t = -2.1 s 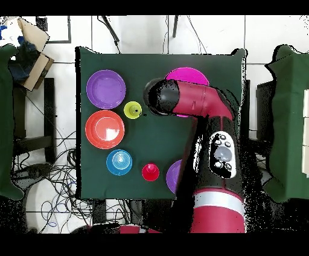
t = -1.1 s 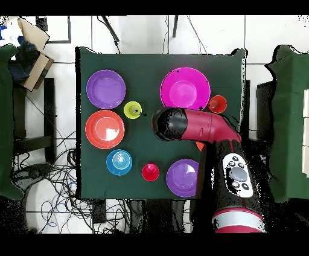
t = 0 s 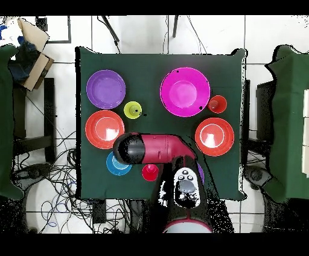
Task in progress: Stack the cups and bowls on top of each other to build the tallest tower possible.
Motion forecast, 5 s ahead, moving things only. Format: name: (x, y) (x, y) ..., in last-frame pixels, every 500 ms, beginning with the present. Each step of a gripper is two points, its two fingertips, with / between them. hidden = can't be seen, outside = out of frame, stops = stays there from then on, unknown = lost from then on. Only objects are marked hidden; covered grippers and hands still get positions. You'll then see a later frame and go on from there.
gripper: (141, 138)/(151, 141) (143, 145)/(152, 148) (145, 147)/(155, 151) (143, 150)/(153, 153) (142, 147)/(151, 150) (137, 146)/(147, 149) (140, 152)/(149, 155) (144, 156)/(153, 159) (146, 158)/(154, 161) (143, 162)/(151, 165) (141, 163)/(150, 166)

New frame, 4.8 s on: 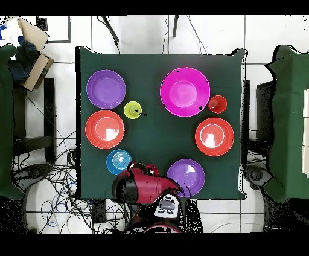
red plastic cup: (151, 172) (151, 172) (150, 174) (150, 174) (150, 174) (150, 174) (150, 174) (150, 174) (149, 174) (146, 174) (144, 174)
gripper: (142, 162)/(151, 165) (140, 163)/(149, 166) (136, 164)/(145, 167) (139, 164)/(148, 168) (141, 165)/(150, 169) (142, 164)/(150, 168) (139, 165)/(147, 169) (137, 167)/(145, 171) (137, 171)/(145, 174) (141, 172)/(141, 172) (136, 171)/(136, 171)

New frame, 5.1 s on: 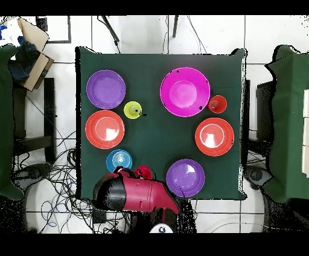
red plastic cup: (144, 174) (154, 155) (165, 120) hidden (171, 97) (176, 99) (180, 101) (188, 104) (194, 108) (191, 110) (188, 108)
gripper: (136, 171)/(136, 171) (145, 154)/(145, 154) (161, 118)/(161, 118) (161, 94)/(161, 94) (164, 93)/(164, 93) (170, 94)/(170, 94) (173, 97)/(173, 97) (182, 98)/(182, 98) (188, 104)/(188, 104) (183, 106)/(183, 106) (181, 105)/(181, 105)

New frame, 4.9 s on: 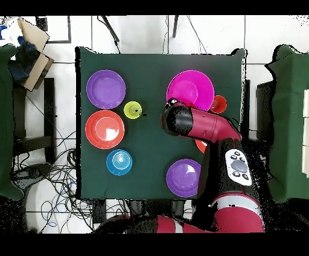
large magenta bowl: (190, 95) (189, 94) (187, 100) (186, 102) stops
gripper: (181, 105)/(181, 105) (179, 105)/(179, 105) (174, 109)/(174, 109) (173, 111)/(173, 111) (176, 110)/(176, 110) (185, 101)/(185, 101) (185, 94)/(185, 94) (179, 91)/(179, 91) (177, 89)/(177, 89) (183, 89)/(183, 89) (180, 90)/(180, 90)

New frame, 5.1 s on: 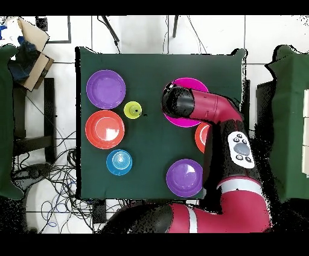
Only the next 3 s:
large magenta bowl: (186, 102) (185, 98) (184, 93) (184, 93) (184, 93) (186, 93) (187, 93)
gripper: (179, 91)/(179, 91) (178, 86)/(178, 86) (180, 81)/(180, 81) (180, 81)/(180, 81) (182, 84)/(182, 84) (191, 87)/(191, 87) (194, 89)/(194, 89)

